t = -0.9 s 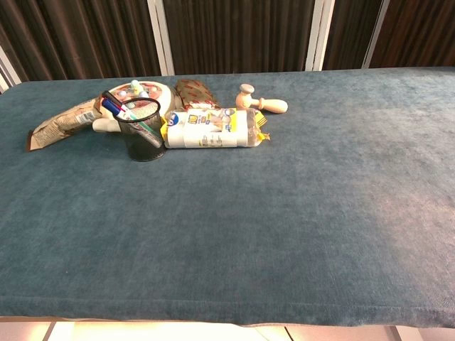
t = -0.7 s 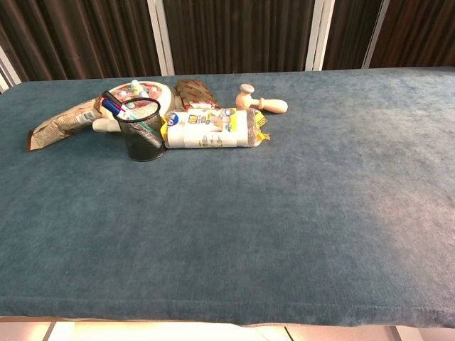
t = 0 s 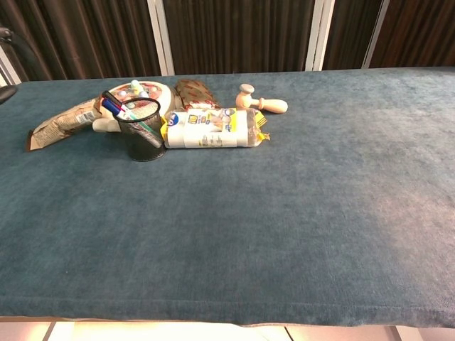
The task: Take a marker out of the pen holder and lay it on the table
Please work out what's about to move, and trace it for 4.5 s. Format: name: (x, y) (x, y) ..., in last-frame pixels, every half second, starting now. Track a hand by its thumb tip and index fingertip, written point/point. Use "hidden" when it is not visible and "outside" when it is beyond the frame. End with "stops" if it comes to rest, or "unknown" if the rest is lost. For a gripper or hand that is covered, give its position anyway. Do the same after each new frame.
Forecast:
white marker with blue cap: (131, 123) (131, 123) (130, 122) (132, 121) (132, 110) (116, 84) (185, 106) (212, 121) (199, 162) (197, 169)
left robot hand: (16, 88)/(38, 67) (107, 113)/(124, 89) (107, 116)/(116, 100) (111, 111)/(116, 99) (110, 99)/(113, 88) (84, 73)/(87, 59) (155, 95)/(157, 80) (192, 113)/(194, 100) (184, 125)/(205, 64) outside

